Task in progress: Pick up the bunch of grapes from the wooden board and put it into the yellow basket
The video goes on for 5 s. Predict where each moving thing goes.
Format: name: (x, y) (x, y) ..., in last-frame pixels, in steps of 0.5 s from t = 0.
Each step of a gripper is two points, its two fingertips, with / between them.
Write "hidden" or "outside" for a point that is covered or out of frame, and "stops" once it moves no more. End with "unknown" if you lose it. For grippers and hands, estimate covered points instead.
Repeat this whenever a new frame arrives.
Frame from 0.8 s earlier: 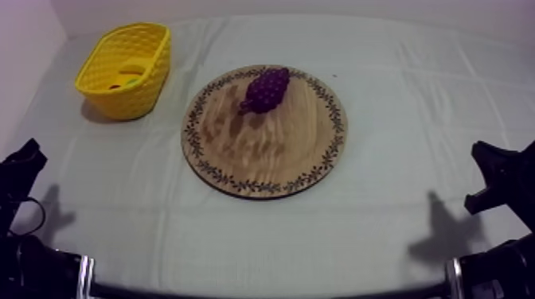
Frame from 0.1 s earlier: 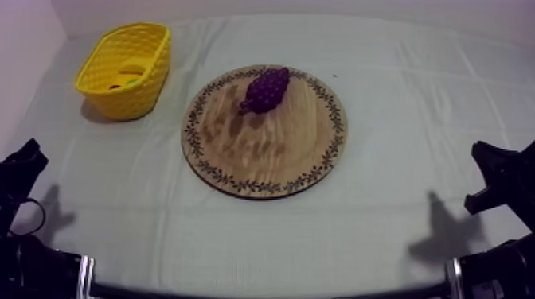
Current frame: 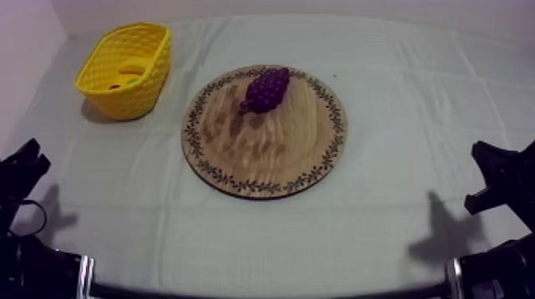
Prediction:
robot's left gripper: (38, 146)/(38, 146) (34, 143)/(34, 143) (9, 91)/(9, 91) (27, 23)/(27, 23) outside (205, 13)/(205, 13) (252, 51)/(252, 51) (232, 47)/(279, 72) (237, 59)/(284, 83) (249, 73)/(292, 96) (250, 83)/(291, 104)

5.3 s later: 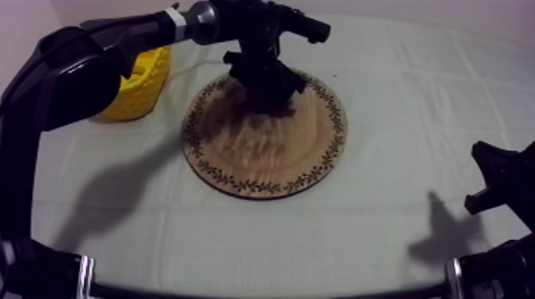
purple bunch of grapes: (267, 90) (263, 79) (217, 57) (152, 29) (120, 18) (124, 42) (123, 50) (125, 64) (126, 73) stops
robot's left gripper: (253, 86)/(288, 104) (255, 82)/(283, 98) (223, 47)/(255, 62) (134, 28)/(170, 38) (110, 11)/(143, 12) (120, 49)/(151, 52) (118, 52)/(148, 55) (107, 51)/(151, 52) (102, 30)/(128, 27) (64, 11)/(68, 10) (14, 49)/(14, 49)

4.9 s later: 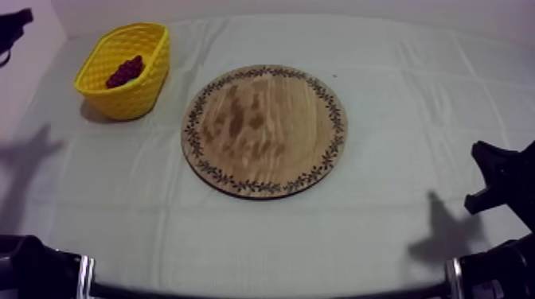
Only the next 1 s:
robot's left gripper: (22, 34)/(22, 33) (22, 118)/(22, 118) (40, 144)/(40, 144)

